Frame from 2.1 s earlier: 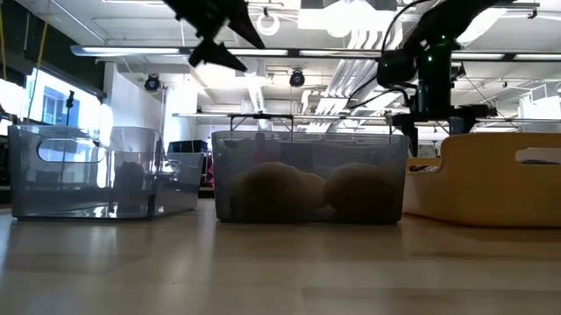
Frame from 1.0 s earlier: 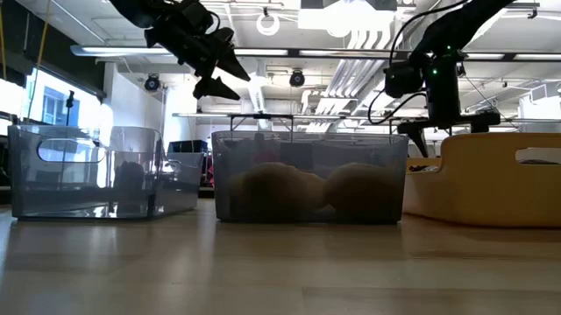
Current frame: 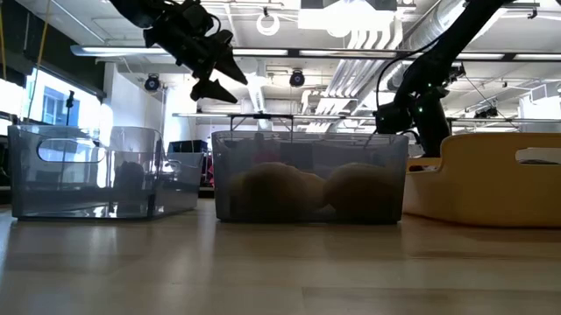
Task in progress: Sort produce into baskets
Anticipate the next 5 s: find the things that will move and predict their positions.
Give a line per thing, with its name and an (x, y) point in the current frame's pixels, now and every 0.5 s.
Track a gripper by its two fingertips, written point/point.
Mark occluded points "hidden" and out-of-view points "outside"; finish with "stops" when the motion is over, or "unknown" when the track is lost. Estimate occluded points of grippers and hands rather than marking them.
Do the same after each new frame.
red onion: hidden hidden (425, 104) (458, 115) (473, 118) hidden hidden hidden hidden hidden hidden
robot's left gripper: (236, 101)/(246, 84) (226, 74)/(233, 62) (222, 92)/(229, 77) (247, 61)/(257, 36) (245, 27)/outside (220, 14)/outside (181, 33)/outside outside outside outside outside
robot's right gripper: (438, 193)/(471, 185) (400, 141)/(424, 140) (410, 102)/(439, 113) (473, 152)/(490, 153) (463, 128)/(475, 135) (457, 124)/(482, 139) (387, 50)/(411, 90) (375, 77)/(403, 107) (374, 93)/(402, 118) stops

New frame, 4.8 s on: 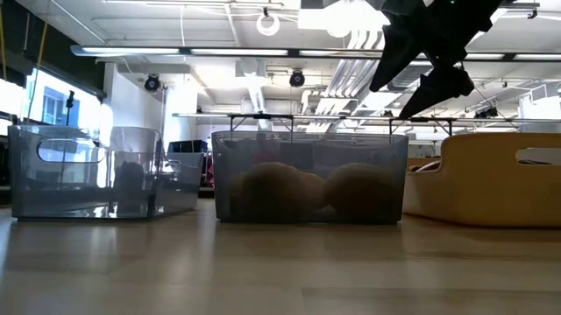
red onion: hidden hidden hidden hidden (210, 8) (374, 51) (392, 107) (469, 142) (456, 165) (458, 179) (458, 179)
robot's left gripper: outside outside outside outside (149, 22)/outside (365, 73)/(389, 32) (383, 126)/(409, 94) (443, 127)/(481, 86) (359, 125)/(383, 102) (265, 93)/(283, 63) (143, 135)/(177, 133)
robot's right gripper: (374, 93)/(402, 118) (372, 93)/(400, 116) (372, 93)/(400, 116) (385, 101)/(410, 123) (377, 12)/(391, 55) outside/(401, 38) (385, 4)/(403, 41) (384, 8)/(403, 43) (385, 9)/(404, 45) (403, 57)/(430, 86) (384, 101)/(415, 119)

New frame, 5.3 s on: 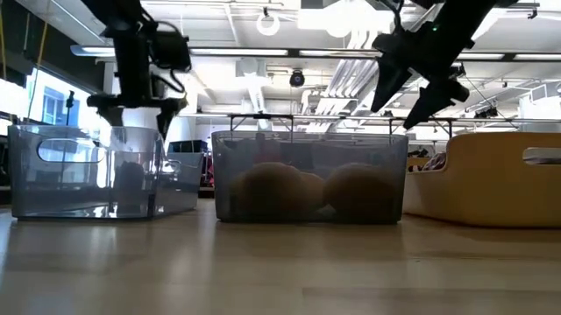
red onion: (130, 179) (130, 179) (130, 179) (130, 179) (155, 142) (226, 79) (333, 56) (443, 54) (457, 86) (464, 120) (474, 134)
robot's left gripper: (125, 142)/(162, 144) (112, 150)/(150, 158) (112, 164)/(151, 170) (105, 177)/(145, 181) (125, 167)/(150, 167) (223, 89)/(239, 70) (326, 72)/(343, 36) (431, 69)/(460, 35) (440, 93)/(470, 59) (435, 94)/(470, 53) (414, 97)/(440, 45)
robot's right gripper: (375, 113)/(405, 128) (372, 119)/(403, 130) (373, 122)/(403, 133) (376, 124)/(401, 134) (374, 120)/(399, 132) (375, 21)/(393, 55) outside/(394, 32) outside/(392, 30) outside/(391, 37) (370, 12)/(384, 48) (378, 1)/(390, 38)

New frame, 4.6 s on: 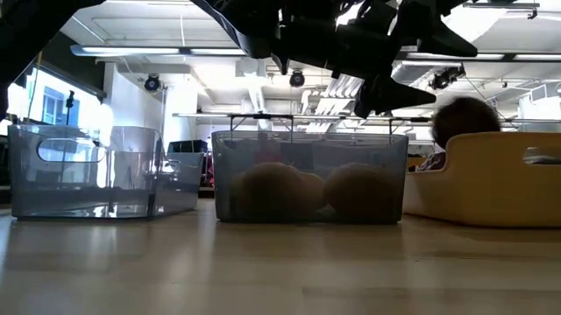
red onion: (466, 129) (477, 136) (489, 143) (500, 150) stops
small red pepper: hidden hidden hidden hidden hidden hidden hidden hidden (245, 88) (203, 136) (143, 204)
robot's left gripper: (436, 93)/(474, 49) (369, 95)/(394, 56) (246, 114)/(262, 77) (214, 140)/(237, 115) (215, 136)/(233, 112) (217, 135)/(232, 109) (216, 137)/(231, 110) (217, 88)/(224, 57) (213, 22)/outside outside outside
robot's right gripper: (371, 8)/(385, 45) (386, 7)/(399, 43) (391, 93)/(422, 117) (402, 174)/(442, 183) (394, 185)/(434, 189) (401, 193)/(440, 194) (409, 206)/(429, 206) (386, 194)/(387, 194) (258, 106)/(258, 107) (193, 74)/(193, 75) (164, 91)/(178, 115)

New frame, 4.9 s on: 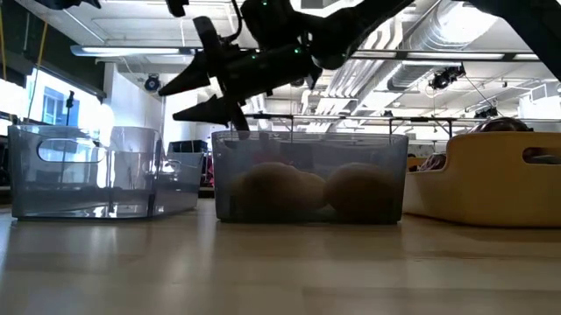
small orange pepper: hidden hidden hidden hidden hidden hidden hidden hidden (323, 32) hidden (69, 206)
robot's left gripper: outside outside outside outside outside outside outside outside (209, 1)/outside outside outside
robot's right gripper: (162, 94)/(174, 115) (269, 61)/(274, 94) outside outside outside outside outside outside (345, 21)/(345, 22) (185, 49)/(189, 59) (169, 58)/(183, 86)

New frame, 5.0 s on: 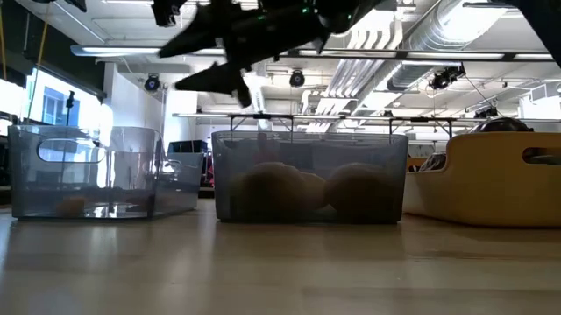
small orange pepper: (70, 207) (56, 204) stops
small red pepper: hidden hidden hidden hidden hidden hidden hidden (147, 78) (151, 202) stops
robot's left gripper: outside outside outside outside outside outside outside (144, 86)/(144, 82) (182, 83)/(194, 70) (212, 91)/(228, 83) (212, 96)/(225, 91)
robot's right gripper: (161, 56)/(176, 85) (308, 71)/(316, 87) (380, 80)/(389, 99) (378, 76)/(388, 96) (378, 75)/(388, 97) (377, 77)/(388, 98) (380, 81)/(391, 100) (381, 84)/(392, 102) (389, 78)/(403, 95) (412, 171)/(432, 171) (416, 194)/(433, 190)

